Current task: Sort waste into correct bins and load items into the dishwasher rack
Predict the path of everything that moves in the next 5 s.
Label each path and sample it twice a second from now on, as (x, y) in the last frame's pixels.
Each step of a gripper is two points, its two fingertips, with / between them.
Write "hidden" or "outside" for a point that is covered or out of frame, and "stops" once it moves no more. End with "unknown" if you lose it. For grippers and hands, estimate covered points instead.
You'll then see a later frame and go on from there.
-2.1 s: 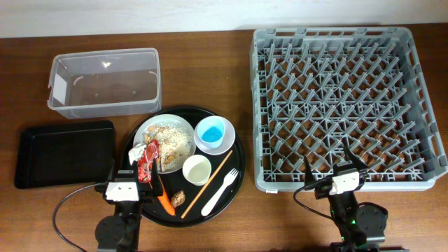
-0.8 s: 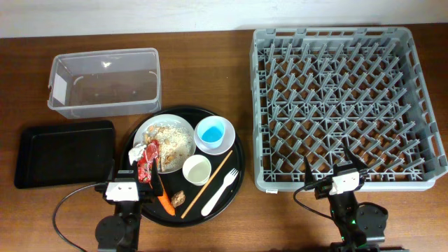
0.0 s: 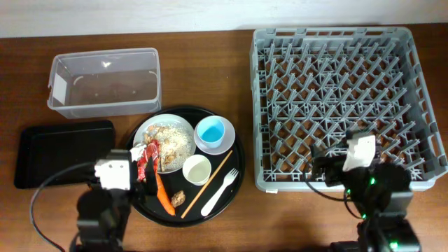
red snack wrapper: (148, 162) (148, 162) (148, 162) (148, 162) (148, 163) (148, 163) (148, 164) (144, 155) (134, 109) (129, 84) (131, 86)
robot's left gripper: (108, 157)/(148, 158) (117, 151)/(156, 153) (132, 158)/(167, 159) (144, 152)/(171, 152) (150, 145)/(172, 146) (151, 145)/(165, 146) (156, 150)/(162, 150) (157, 145)/(157, 145) (150, 92)/(150, 92) (131, 51)/(137, 50) (112, 110)/(149, 107)

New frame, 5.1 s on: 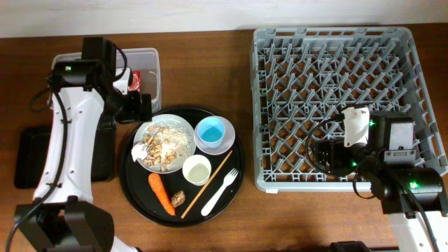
crumpled white tissue: (139, 151) (139, 151) (139, 151) (139, 151) hidden hidden hidden (151, 79) hidden hidden hidden
robot's left gripper: (112, 121)/(149, 117) (127, 146)/(158, 143) (134, 151)/(156, 149) (141, 154)/(146, 154) (136, 142)/(136, 142) (129, 74)/(135, 73) (121, 79)/(148, 76) (118, 84)/(150, 81) (133, 94)/(162, 91) (128, 92)/(161, 91) (173, 118)/(205, 120)

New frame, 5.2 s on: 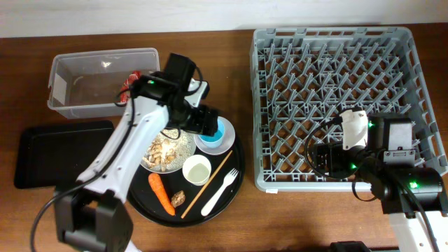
blue cup: (211, 132) (211, 132) (212, 134) (233, 114) (248, 102) (260, 109) (266, 111) (266, 110) (275, 107) (334, 104) (410, 131)
robot's left gripper: (185, 125)/(216, 129) (191, 133)/(208, 136) (202, 134)/(202, 134) (221, 108)/(221, 108) (237, 98)/(237, 98) (250, 103)/(250, 103) (257, 108)/(257, 108) (257, 107)/(257, 108) (224, 111)/(241, 117) (162, 108)/(191, 109) (158, 110)/(187, 111)
robot's right gripper: (310, 151)/(346, 144) (310, 152)/(346, 145) (310, 153)/(346, 146) (296, 132)/(328, 120) (268, 134)/(278, 106) (268, 136)/(273, 104) (268, 134)/(273, 105) (268, 129)/(271, 108) (270, 117)/(277, 103) (333, 107)/(354, 105) (404, 128)/(423, 139)

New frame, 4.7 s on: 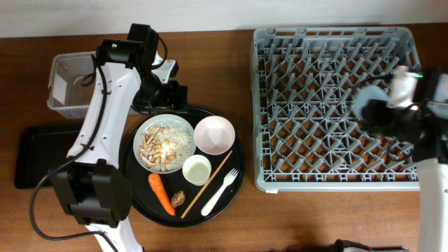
blue cup: (371, 104) (407, 134) (402, 140) (398, 142) (390, 147) stops
white cup: (197, 170) (197, 170) (197, 170) (197, 170) (197, 170) (197, 170) (197, 170) (198, 170) (202, 154) (215, 116) (248, 109)
robot's left gripper: (158, 110)/(187, 110) (158, 110)/(187, 111) (158, 110)/(186, 111) (158, 111)/(186, 111) (157, 113)/(187, 113) (162, 136)/(196, 140) (149, 155)/(188, 156) (176, 167)/(194, 166) (188, 170)/(188, 170) (205, 113)/(205, 113) (243, 107)/(243, 107)
robot's right gripper: (369, 113)/(391, 116) (402, 131)/(421, 142) (396, 134)/(416, 146) (393, 134)/(417, 149) (380, 127)/(403, 143) (313, 118)/(339, 117) (319, 124)/(348, 123) (319, 124)/(349, 124) (319, 124)/(350, 124) (298, 125)/(323, 114) (283, 125)/(289, 97)

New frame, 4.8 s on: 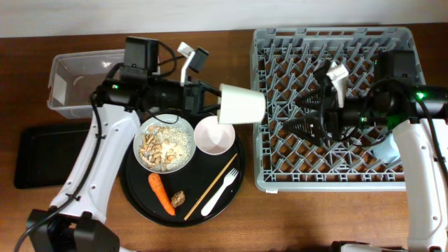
white cup: (242, 104) (261, 117) (261, 117) (261, 118) (290, 118) (357, 114) (383, 113) (378, 112) (372, 111) (367, 111) (367, 111)
robot's left gripper: (232, 100)/(232, 100) (253, 112)/(253, 112) (253, 112)/(253, 112) (253, 110)/(253, 112) (219, 112)/(228, 114) (209, 116)/(220, 118) (209, 116)/(220, 119) (208, 116)/(220, 119) (208, 117)/(219, 119) (177, 122)/(199, 124) (121, 135)/(148, 125)
robot's right gripper: (286, 126)/(296, 102) (264, 138)/(264, 106) (262, 134)/(262, 111) (262, 133)/(263, 114) (278, 120)/(289, 108) (366, 102)/(387, 105) (370, 110)/(389, 116) (370, 109)/(388, 115) (362, 87)/(395, 99) (287, 100)/(317, 97) (218, 119)/(243, 104)

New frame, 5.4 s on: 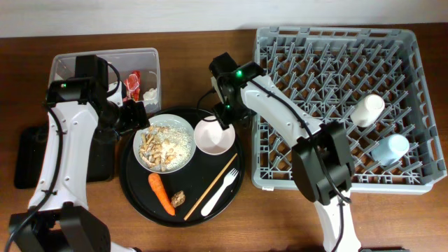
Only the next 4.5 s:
pale pink bowl: (214, 135) (214, 135) (216, 134) (265, 90) (328, 58) (339, 60) (323, 69) (309, 79) stops
robot's left gripper: (121, 135)/(148, 125) (121, 135)/(148, 125) (121, 136)/(148, 125) (121, 136)/(148, 125) (121, 136)/(148, 126) (122, 137)/(149, 126) (122, 136)/(149, 126) (123, 136)/(149, 126) (123, 137)/(149, 127) (130, 136)/(157, 127)
robot's right gripper: (223, 125)/(239, 117) (230, 125)/(234, 123) (232, 127)/(232, 127) (272, 75)/(272, 75) (366, 47)/(366, 47) (348, 64)/(348, 64) (328, 79)/(328, 79) (309, 92)/(328, 88) (302, 75)/(334, 77) (252, 133)/(258, 132)

